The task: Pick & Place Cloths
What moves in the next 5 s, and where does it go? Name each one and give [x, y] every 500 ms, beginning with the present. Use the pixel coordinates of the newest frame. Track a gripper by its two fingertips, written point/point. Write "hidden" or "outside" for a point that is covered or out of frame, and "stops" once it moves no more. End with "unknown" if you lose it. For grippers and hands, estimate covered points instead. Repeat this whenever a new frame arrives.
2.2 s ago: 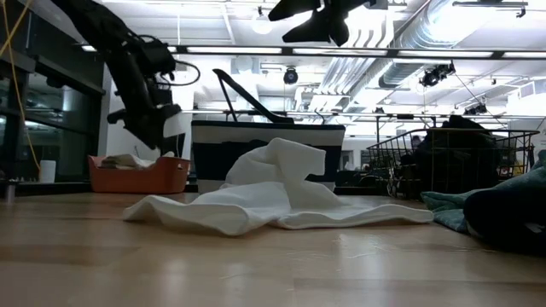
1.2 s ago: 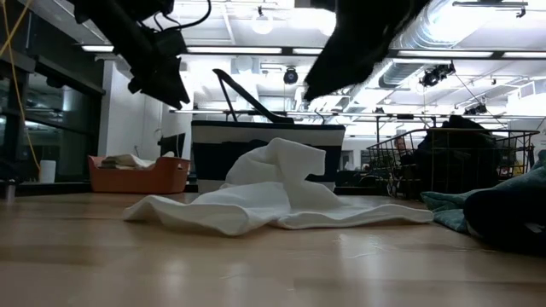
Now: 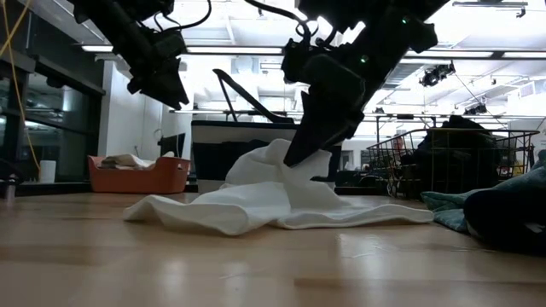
white cloth: [276, 195] [293, 167] [323, 132] [363, 88] [405, 70] [437, 82] [434, 111] [430, 127] [434, 138] [439, 149] [435, 148]
robot's right gripper: [289, 160]/[292, 162] [301, 133]/[301, 133] [336, 32]/[336, 32] outside outside outside [428, 55]/[428, 55] [433, 107]/[433, 107] [458, 131]/[458, 131] [464, 165]/[464, 164] [449, 145]/[457, 142]

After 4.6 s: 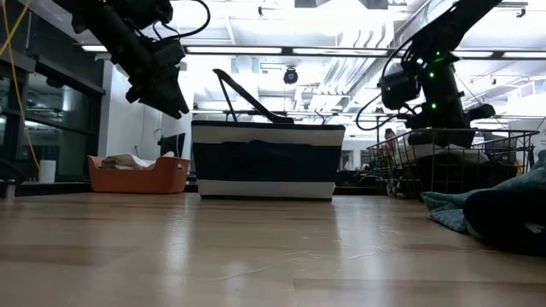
white cloth: [439, 152] [434, 148] [430, 144] [430, 144] [430, 144] [430, 144] [430, 144] [430, 144] hidden hidden hidden
teal patterned towel: [499, 200] [499, 200] [499, 200] [499, 200] [499, 200] [499, 200] [496, 200] [494, 200] [465, 177] [431, 144] [418, 90]
black garment: [512, 220] [512, 220] [512, 220] [512, 220] [512, 220] [512, 220] [511, 221] [509, 222] [479, 222] [448, 222] [435, 222]
robot's right gripper: [463, 164]/[463, 164] [447, 138]/[458, 134] [447, 106]/[466, 116] [489, 86]/[507, 102] [536, 86]/outside outside outside outside outside [444, 114]/[445, 116] [397, 13]/[397, 16]

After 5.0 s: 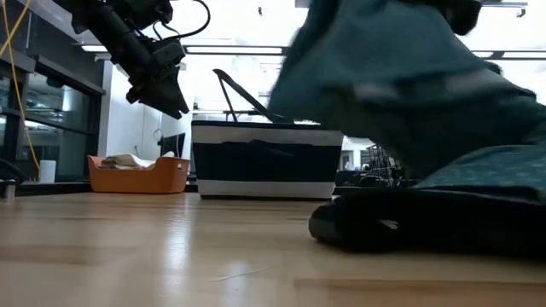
teal patterned towel: [418, 90] [398, 115] [380, 80] [384, 52] [332, 49] [294, 55] [264, 61] [271, 82] [278, 102] [265, 127] hidden
black garment: [435, 222] [440, 217] [440, 212] stops
robot's right gripper: [397, 13]/[397, 16] outside outside outside outside outside outside [272, 30]/[273, 31] [287, 75]/[288, 75] [269, 110]/[270, 111] [267, 149]/[268, 150]

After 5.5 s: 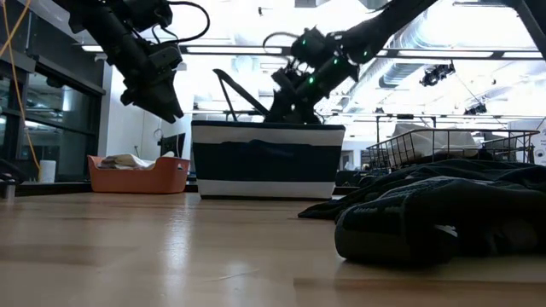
black garment: [440, 211] [440, 211] [440, 211] [440, 211] [440, 211] [440, 211] [440, 211] [440, 211] [438, 211] [433, 211] [423, 182]
robot's left gripper: [174, 121]/[181, 116] [173, 121]/[180, 116] [173, 121]/[180, 116] [172, 122]/[178, 117] [175, 119]/[180, 114] [177, 92]/[176, 83] [148, 80]/[141, 68] [135, 80]/[124, 68] [133, 88]/[121, 77] stops
robot's right gripper: [264, 126]/[273, 133] [286, 78]/[297, 94] [347, 70]/[345, 91] [406, 70]/[391, 99] [448, 124]/[431, 148] [463, 128]/[443, 146] [449, 138]/[434, 156] [476, 121]/[460, 149] [482, 142]/[456, 163] [462, 175]/[427, 176] [427, 210]/[411, 212]

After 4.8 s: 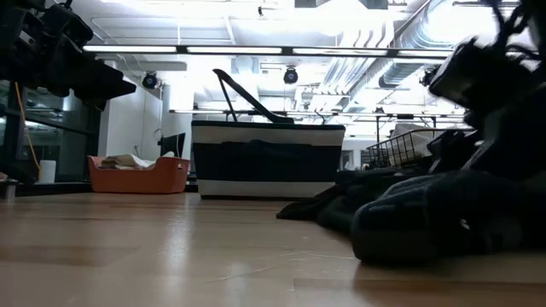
black garment: [431, 211] [411, 139] [391, 67] [383, 15] [420, 49] [416, 67] [413, 85] [402, 90] [378, 77] [423, 86] [444, 117]
robot's right gripper: [439, 203]/[412, 203] [406, 182]/[403, 184] outside outside [418, 37]/[421, 37] [436, 61]/[439, 59] [430, 75]/[432, 74] [408, 82]/[410, 82] [384, 63]/[386, 63] [429, 64]/[431, 63] [443, 115]/[445, 114]

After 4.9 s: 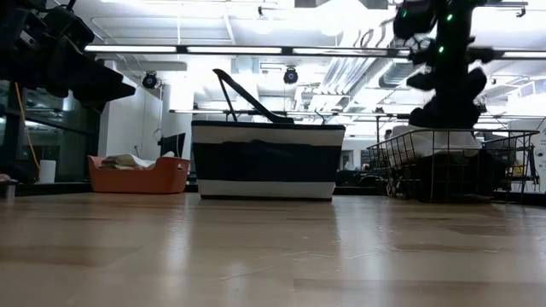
white cloth: [430, 145] [427, 150] [425, 153] stops
black garment: [445, 115] [437, 126] [433, 136] [436, 130] [436, 128] [437, 127] [438, 137] [437, 139] [436, 136] stops
robot's left gripper: [131, 95]/[119, 85] [131, 96]/[119, 85] [131, 96]/[119, 85] [131, 96]/[119, 85] [131, 96]/[119, 85] [131, 96]/[119, 85] [131, 96]/[119, 85] [131, 97]/[120, 86] [132, 97]/[122, 86] [135, 95]/[126, 83] [140, 89]/[132, 81]
robot's right gripper: [445, 103]/[447, 102] [427, 150]/[428, 149] [424, 168]/[425, 167] [421, 158]/[428, 156] [416, 120]/[430, 119] [433, 100]/[434, 101] [440, 139]/[440, 139] [430, 145]/[430, 145] [417, 112]/[417, 112] [389, 59]/[389, 60] [400, 63]/[400, 63]

